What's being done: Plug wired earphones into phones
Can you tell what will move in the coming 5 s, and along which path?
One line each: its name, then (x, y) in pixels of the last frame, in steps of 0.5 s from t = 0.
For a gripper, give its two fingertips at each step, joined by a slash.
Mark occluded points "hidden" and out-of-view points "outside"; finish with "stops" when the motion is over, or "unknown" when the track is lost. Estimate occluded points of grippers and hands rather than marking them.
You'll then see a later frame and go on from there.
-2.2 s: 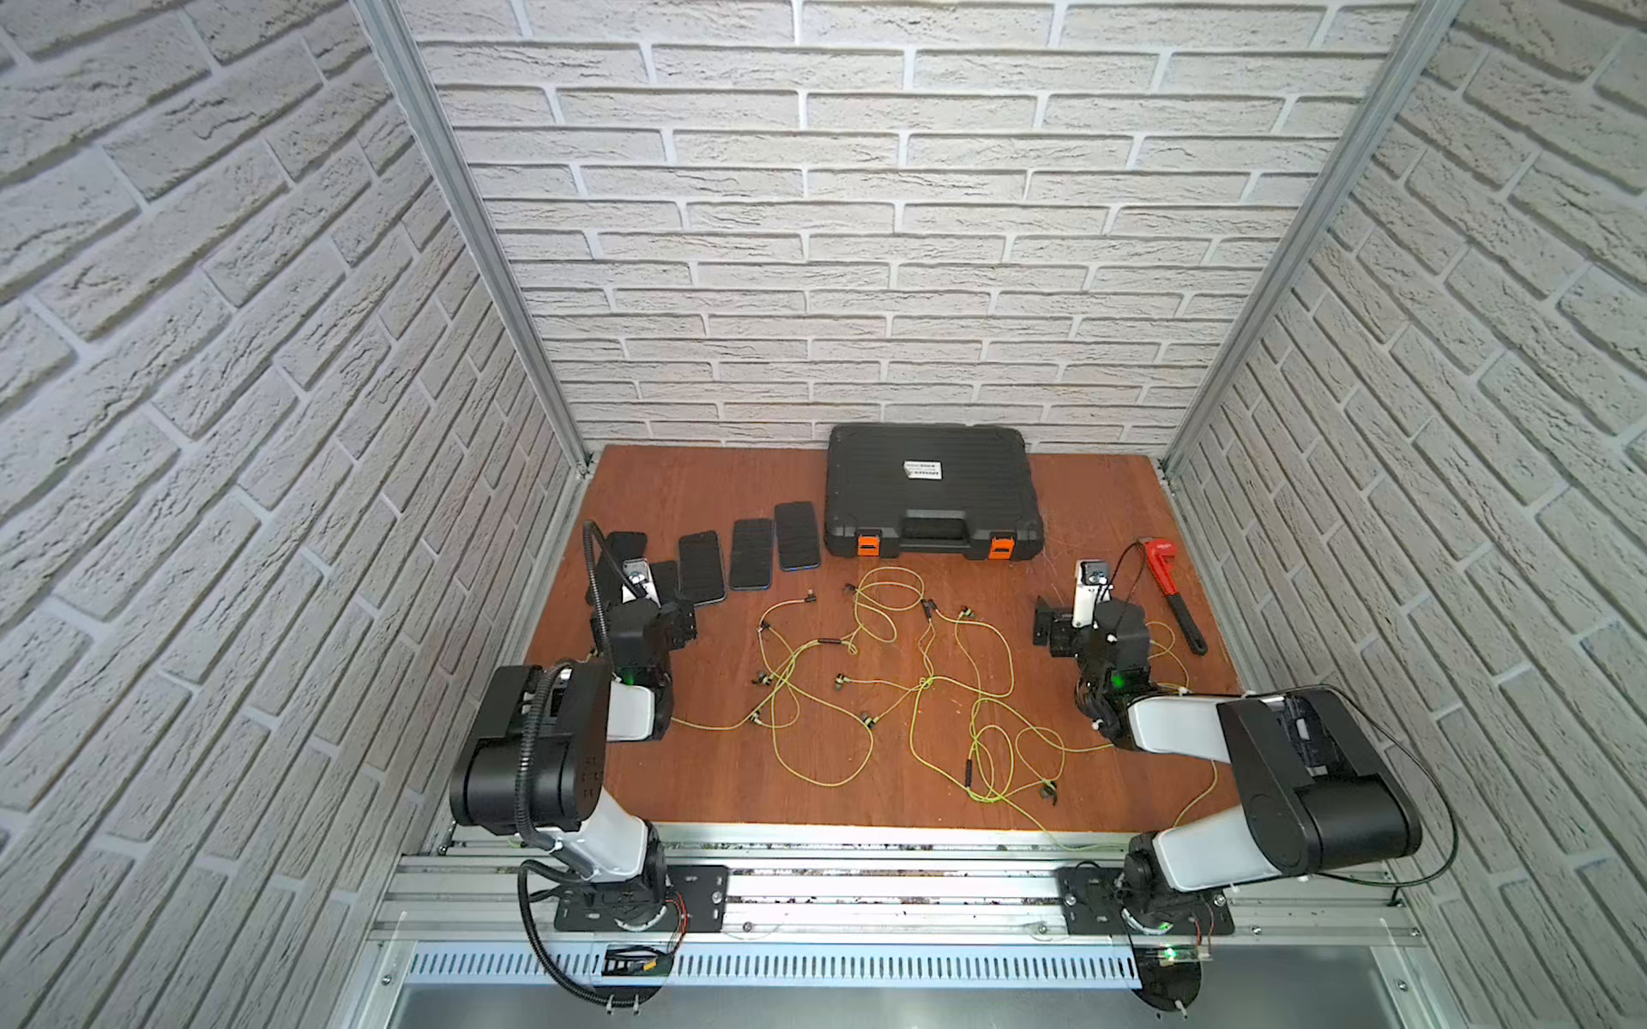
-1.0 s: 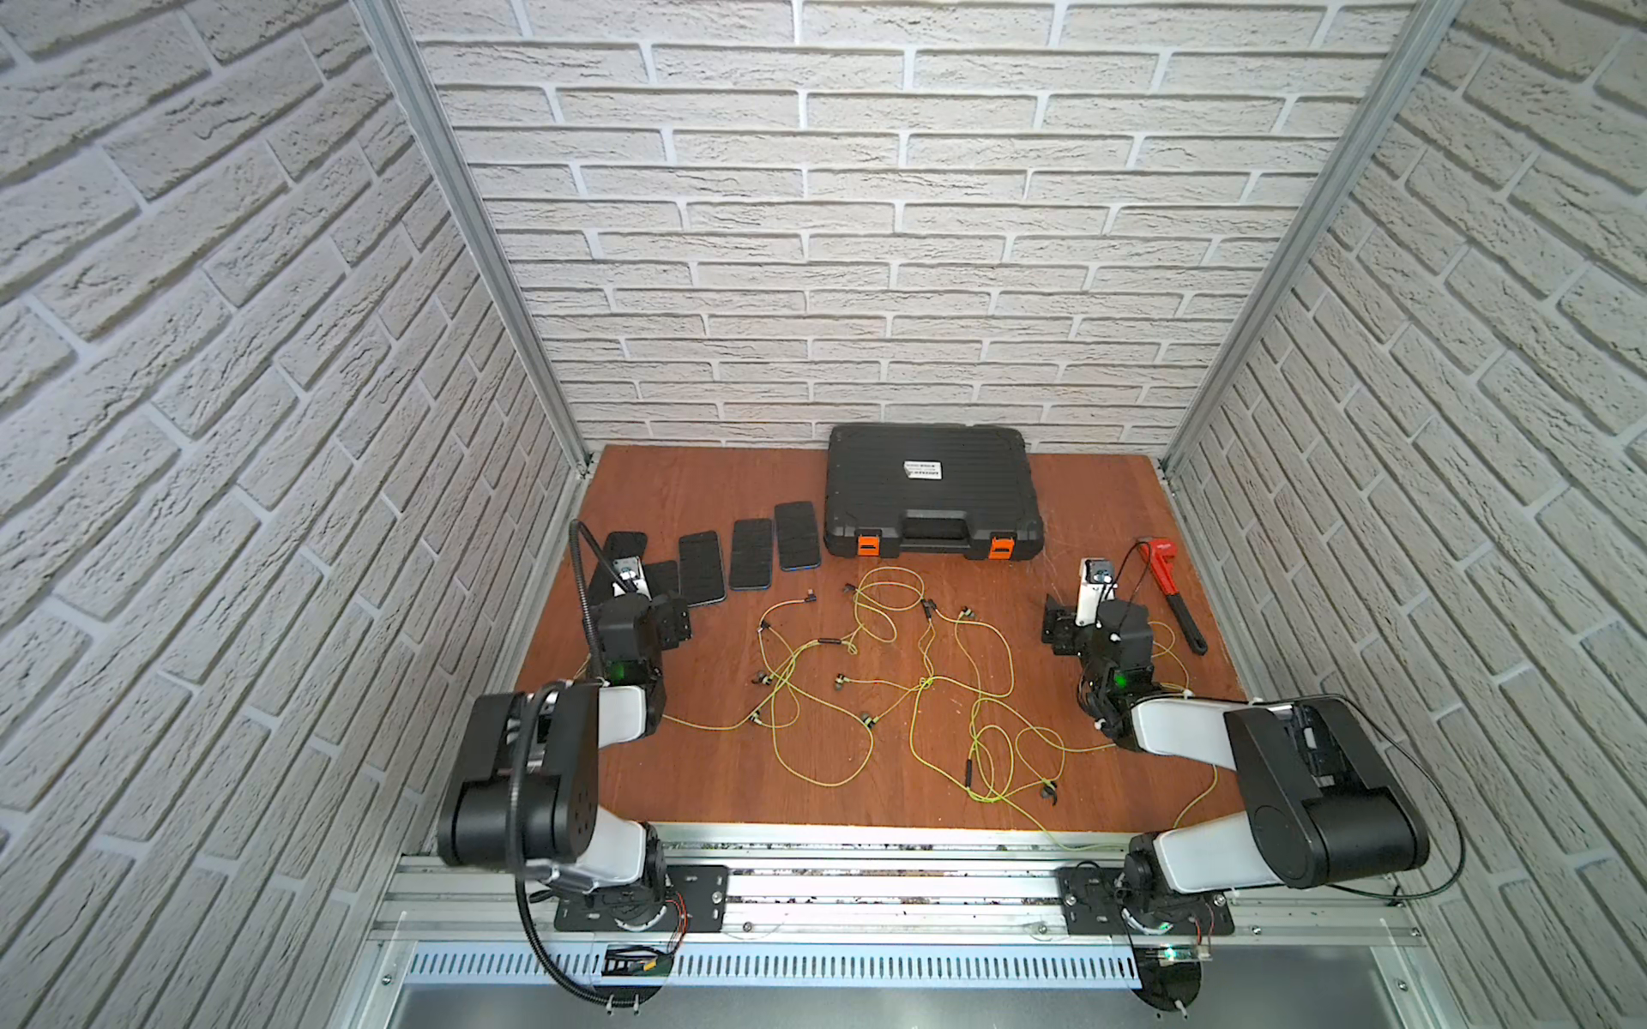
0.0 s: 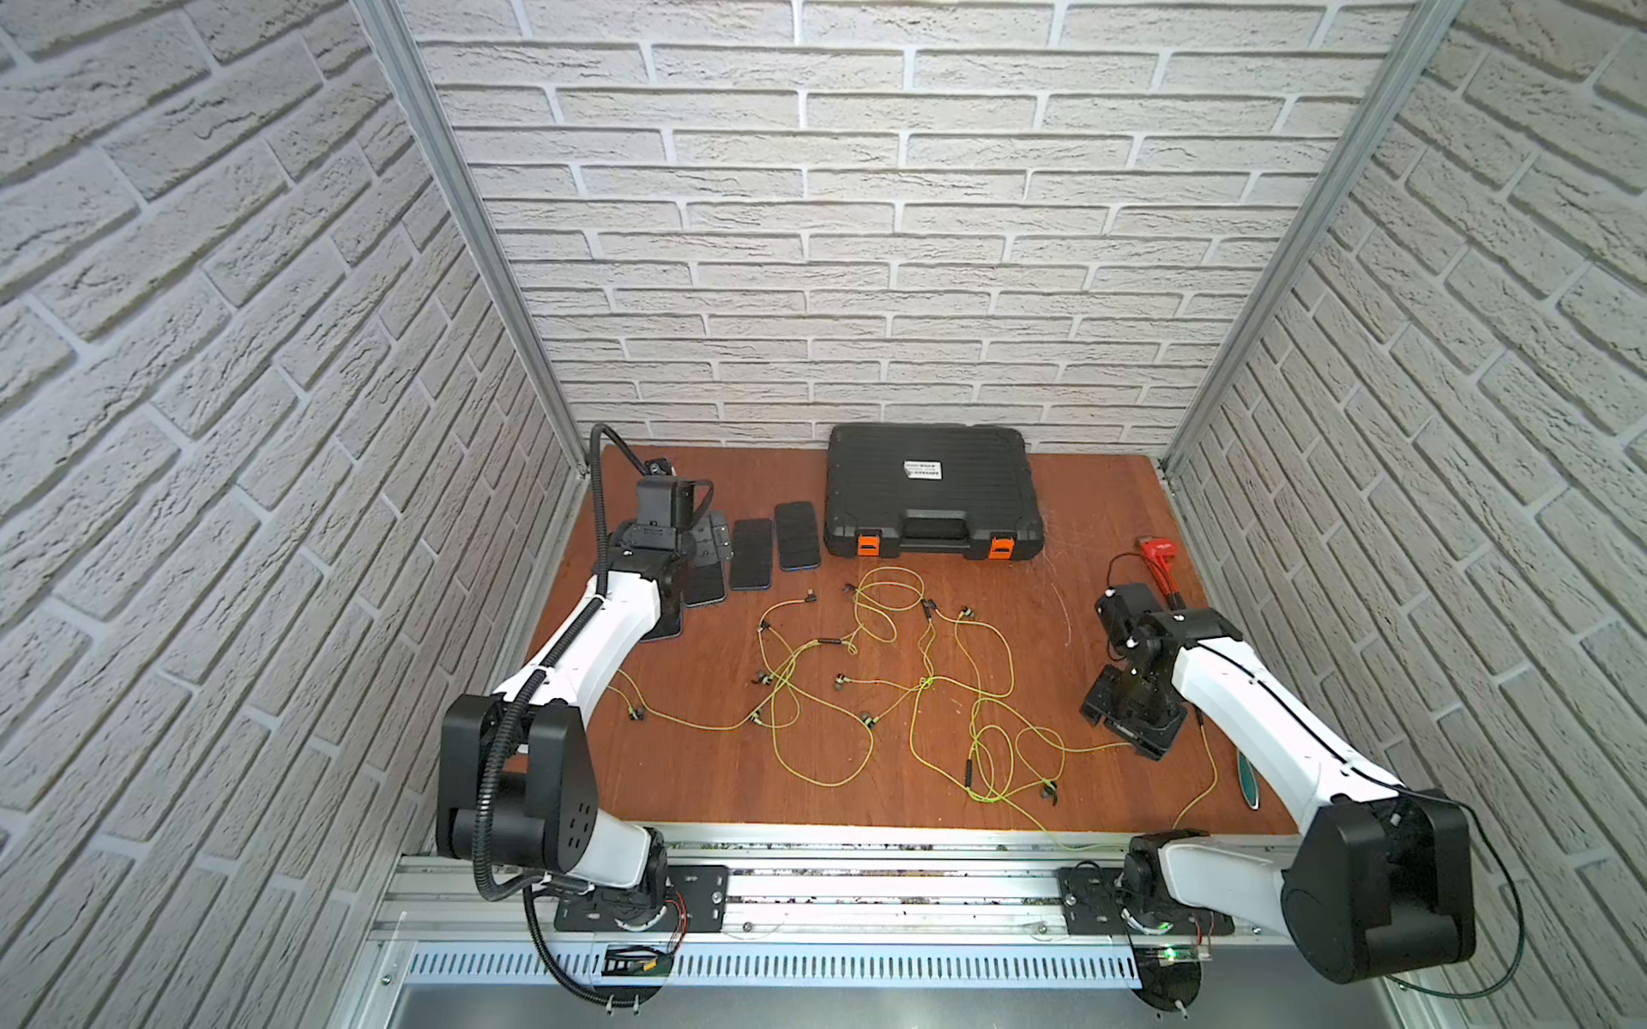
yellow wired earphones: (1001, 720) (1001, 720) (1001, 720) (993, 717) (983, 707) (978, 706) (974, 704) stops
robot's left gripper: (651, 539)/(714, 527) (665, 541)/(727, 529) (666, 542)/(728, 529) (686, 532)/(744, 514) (796, 535)/(828, 513) (878, 573)/(892, 552) (908, 580)/(920, 563) (914, 588)/(930, 568) (922, 584)/(927, 578) (924, 586)/(924, 585) (908, 563)/(909, 562)
robot's right gripper: (1099, 725)/(1138, 750) (1101, 727)/(1133, 753) (1110, 744)/(1124, 756) (1114, 681)/(1115, 681) (1009, 632)/(1010, 631) (962, 625)/(963, 624) (944, 611)/(945, 611) (937, 611)/(938, 611) (933, 610)/(934, 609) (929, 613)/(939, 609) (957, 571)/(968, 577)

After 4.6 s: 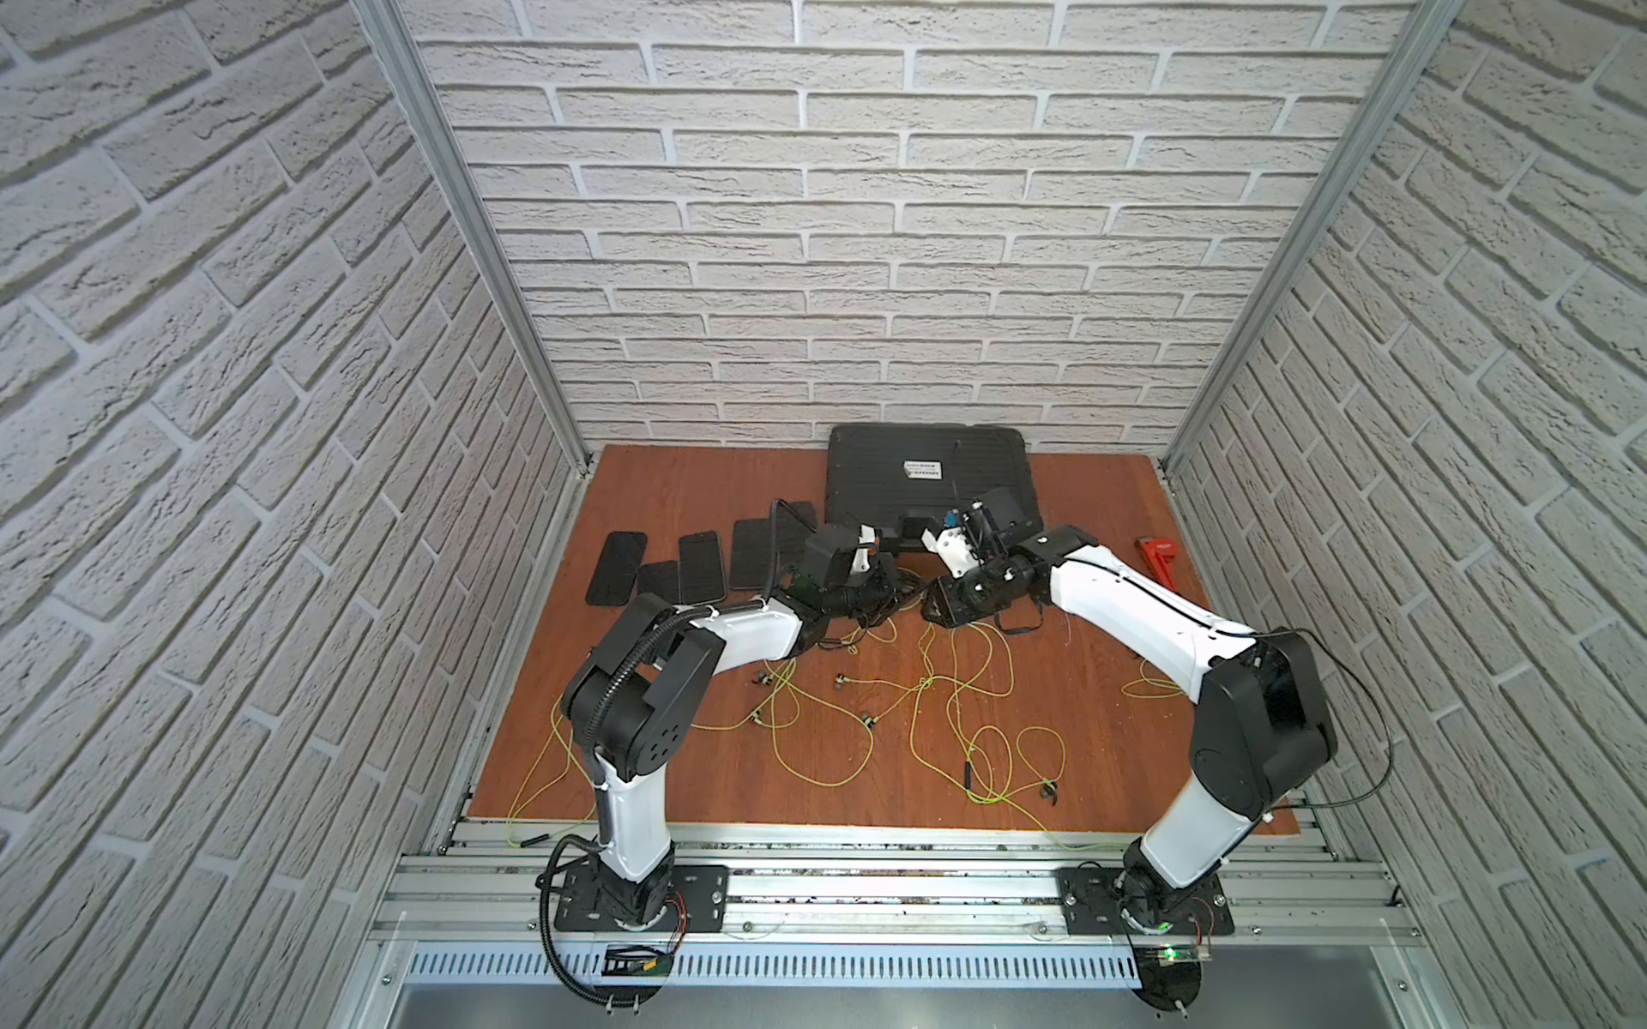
robot's left gripper: (922, 585)/(923, 584) (907, 556)/(908, 556) (923, 545)/(923, 544) (926, 544)/(926, 543) (926, 540)/(926, 539) (926, 537)/(926, 536) (920, 545)/(926, 536) (808, 489)/(834, 474) (782, 526)/(819, 516) (773, 533)/(822, 534) (785, 542)/(831, 548)
robot's right gripper: (928, 612)/(948, 607) (952, 572)/(960, 579) (935, 548)/(938, 553) (928, 548)/(929, 551) (928, 540)/(929, 543) (928, 536)/(929, 539) (930, 537)/(931, 539) (958, 568)/(960, 569) (981, 598)/(983, 599) stops

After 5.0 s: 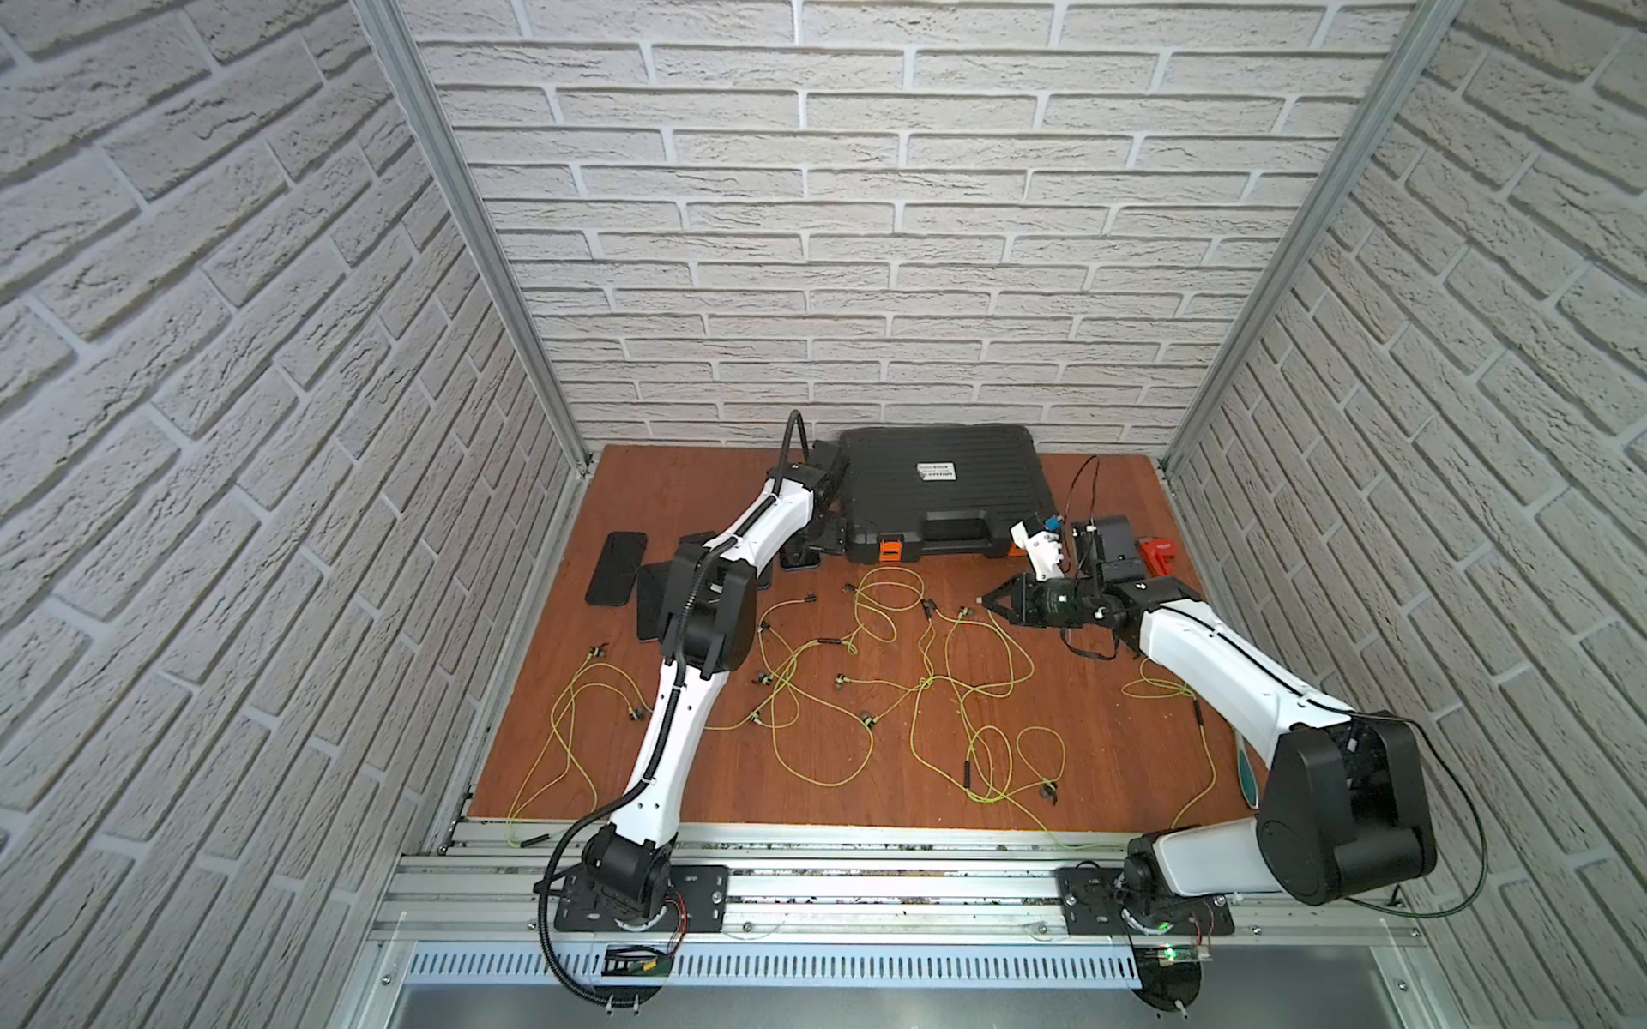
robot's left gripper: (785, 542)/(831, 548) (780, 544)/(828, 546) (775, 546)/(826, 545) (763, 543)/(815, 543) (749, 516)/(800, 512) (750, 509)/(800, 508) (788, 522)/(838, 528) (772, 514)/(822, 512) (755, 505)/(802, 501) (763, 515)/(811, 515) (770, 549)/(821, 550)

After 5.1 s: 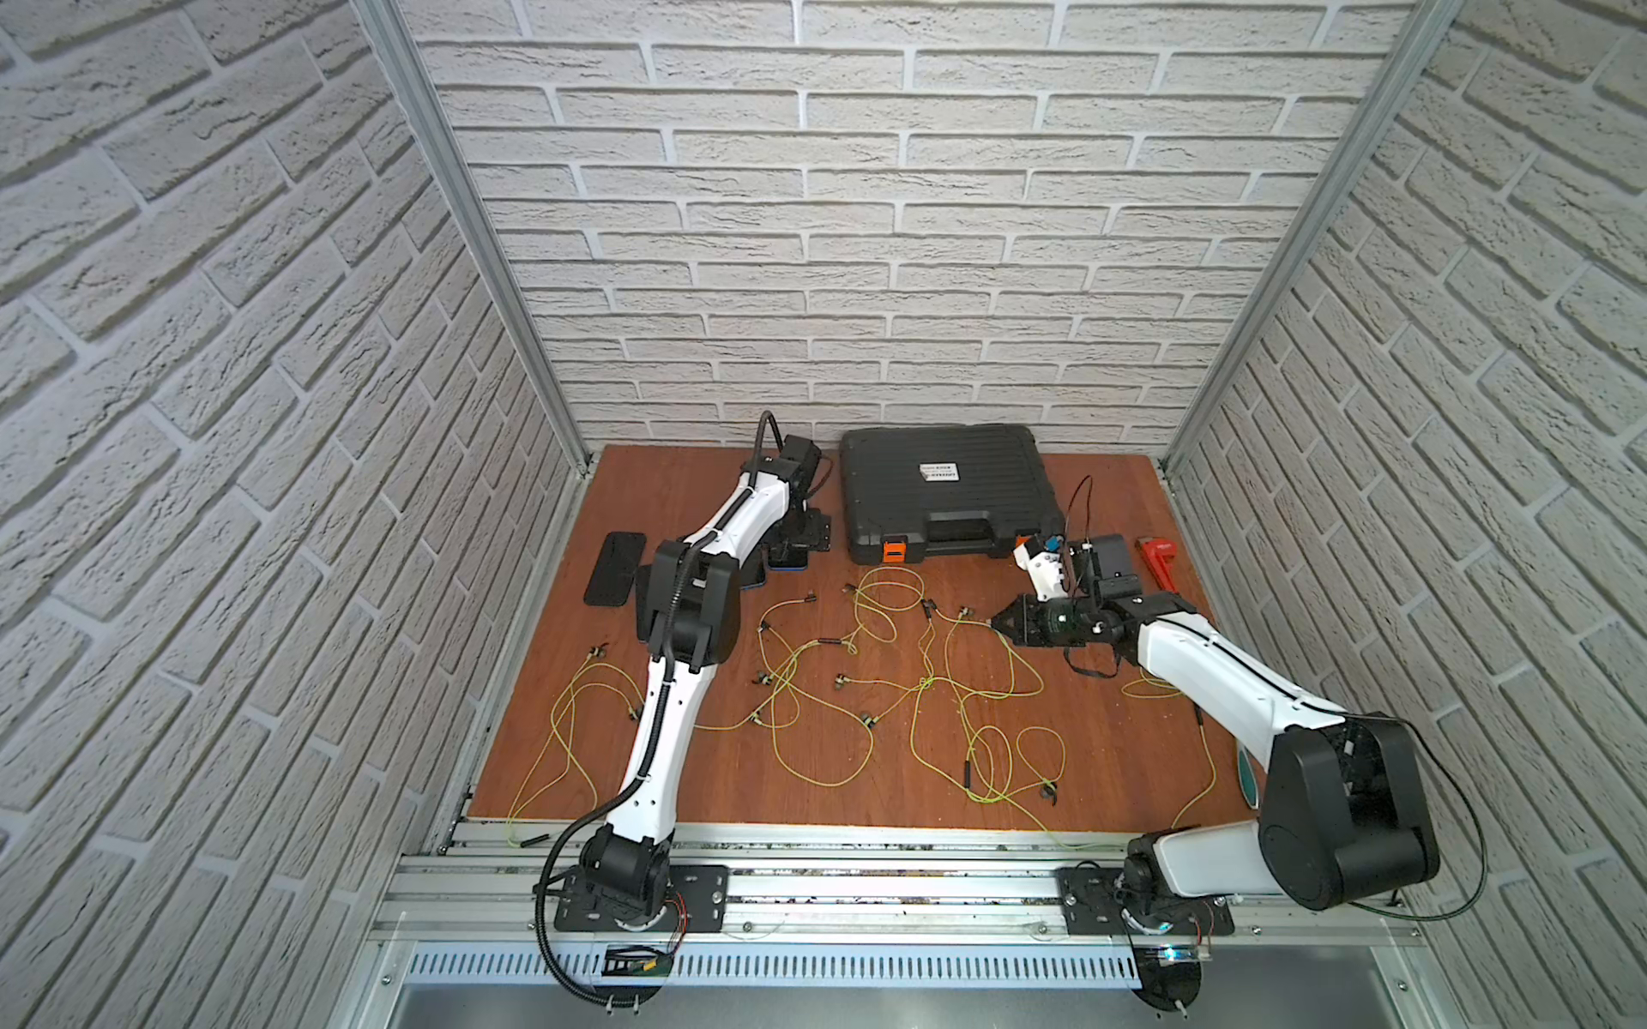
black smartphone: (787, 538) (790, 543) (793, 548) (790, 551) (796, 562) (806, 559) (817, 548) (820, 555) stops
robot's left gripper: (771, 550)/(820, 551) (776, 558)/(816, 562) (768, 562)/(813, 570) (774, 562)/(812, 571) (775, 580)/(815, 583) (785, 571)/(826, 560) (821, 567)/(846, 530) (828, 591)/(835, 546) stops
robot's right gripper: (994, 624)/(996, 624) (995, 629)/(998, 630) (995, 629)/(998, 629) (995, 629)/(998, 629) (997, 626)/(999, 626) (981, 628)/(984, 628) (898, 617)/(900, 616) (876, 580)/(878, 579) (865, 579)/(868, 578) stops

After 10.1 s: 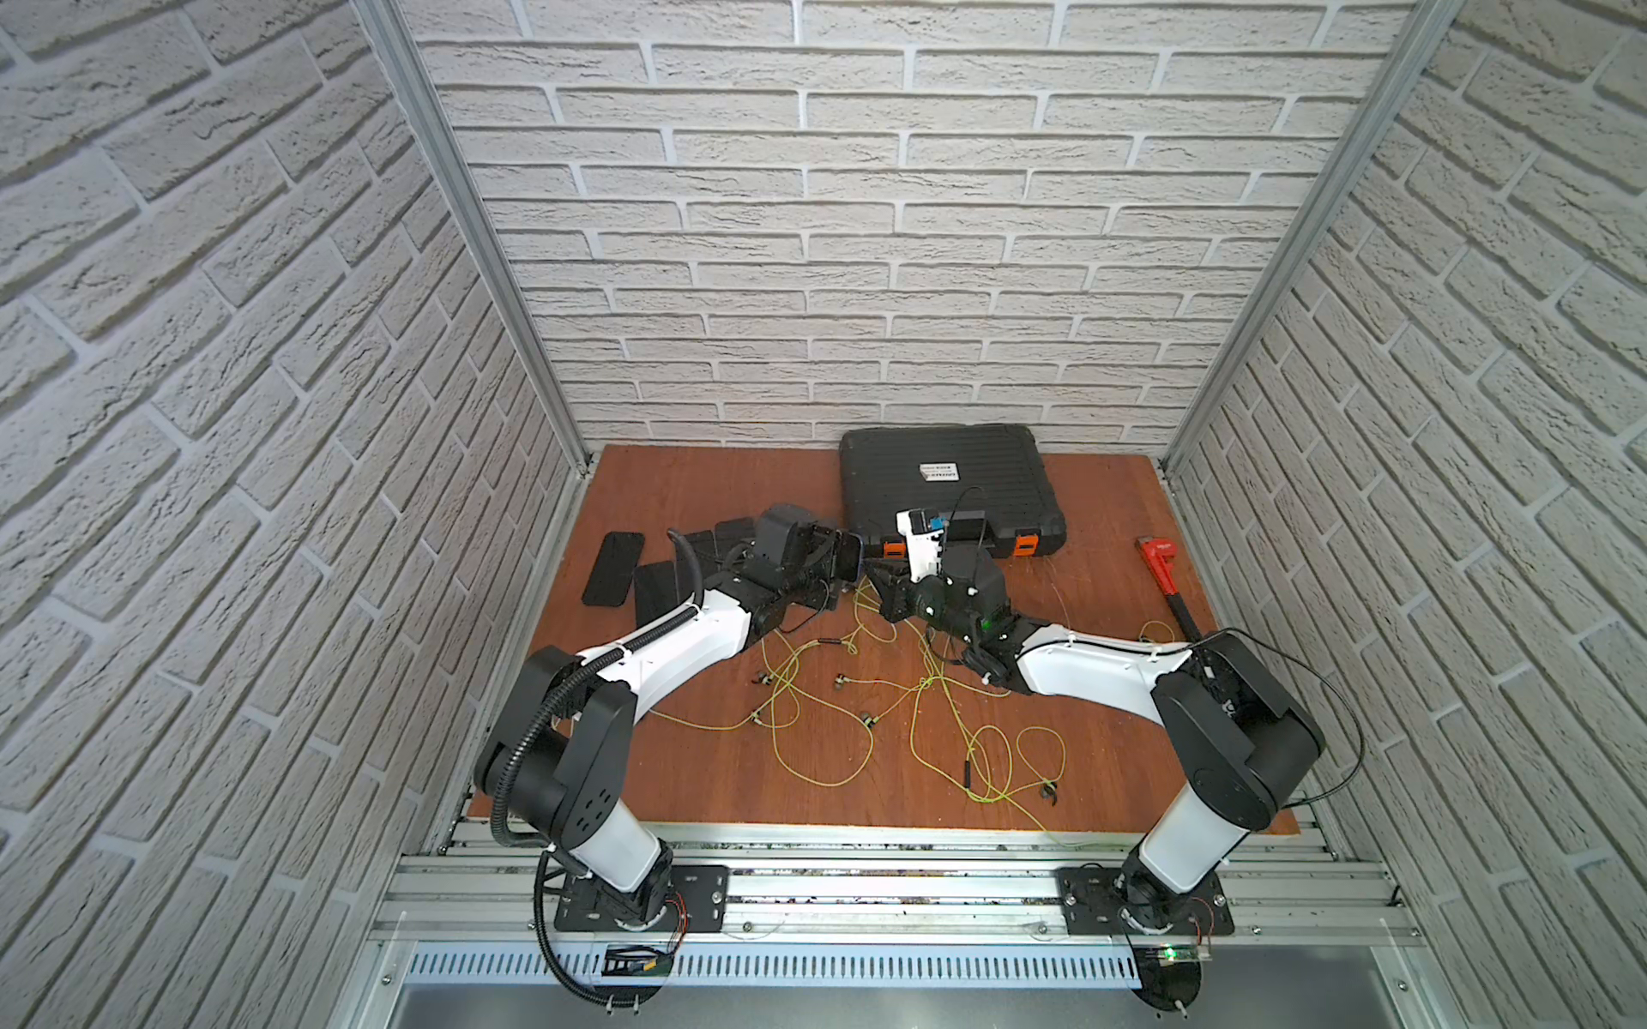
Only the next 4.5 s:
black smartphone: (834, 556) (843, 558) (852, 561) (875, 566) (883, 566) (952, 565) (1022, 563) (1112, 607) (1105, 609) (1099, 611)
yellow wired earphones: (963, 697) (964, 697) (965, 697) (968, 697) (968, 697) (978, 701) (988, 705) stops
robot's left gripper: (842, 577)/(847, 533) (842, 576)/(848, 532) (850, 586)/(869, 547) (873, 588)/(896, 551) (879, 590)/(902, 553) (879, 587)/(907, 540) (853, 562)/(878, 514) (859, 559)/(885, 516) (857, 565)/(884, 522) (855, 576)/(882, 535)
robot's right gripper: (864, 565)/(867, 565) (862, 564)/(869, 562) (909, 558)/(929, 557) (900, 577)/(913, 580) (900, 566)/(904, 567) (910, 565)/(913, 566) (1048, 580)/(1052, 581) (1135, 611)/(1138, 613) (1130, 608)/(1133, 610) (1120, 620)/(1135, 631)

